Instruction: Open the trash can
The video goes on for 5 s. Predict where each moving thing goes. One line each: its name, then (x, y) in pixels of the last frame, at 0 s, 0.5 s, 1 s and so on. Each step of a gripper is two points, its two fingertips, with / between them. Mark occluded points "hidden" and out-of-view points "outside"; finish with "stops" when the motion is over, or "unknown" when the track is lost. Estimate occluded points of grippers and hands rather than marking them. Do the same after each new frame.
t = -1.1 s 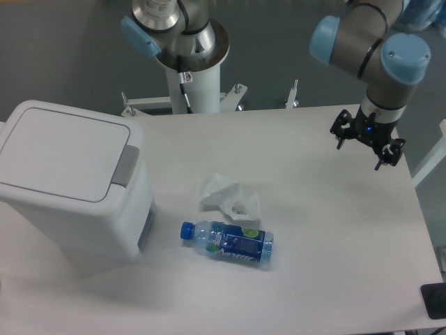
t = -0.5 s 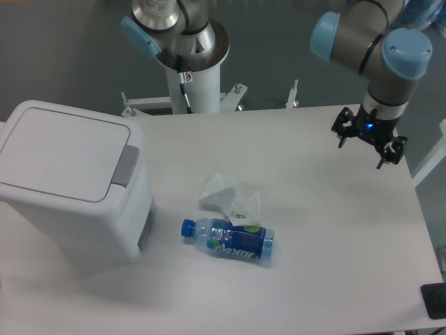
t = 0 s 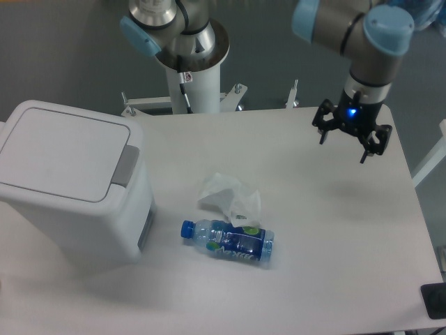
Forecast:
white trash can lid: (61, 154) (61, 154) (61, 154) (61, 154) (61, 154) (61, 154) (61, 154) (61, 154) (14, 117) (10, 120) (10, 120)
gripper: (361, 157)/(324, 139) (321, 157)/(281, 138) (260, 172)/(215, 150) (219, 176)/(170, 159) (186, 185)/(136, 168) (177, 188)/(129, 171) (174, 187)/(126, 170) (174, 187)/(126, 170) (177, 190)/(130, 173) (180, 188)/(132, 170) (217, 190)/(168, 175)

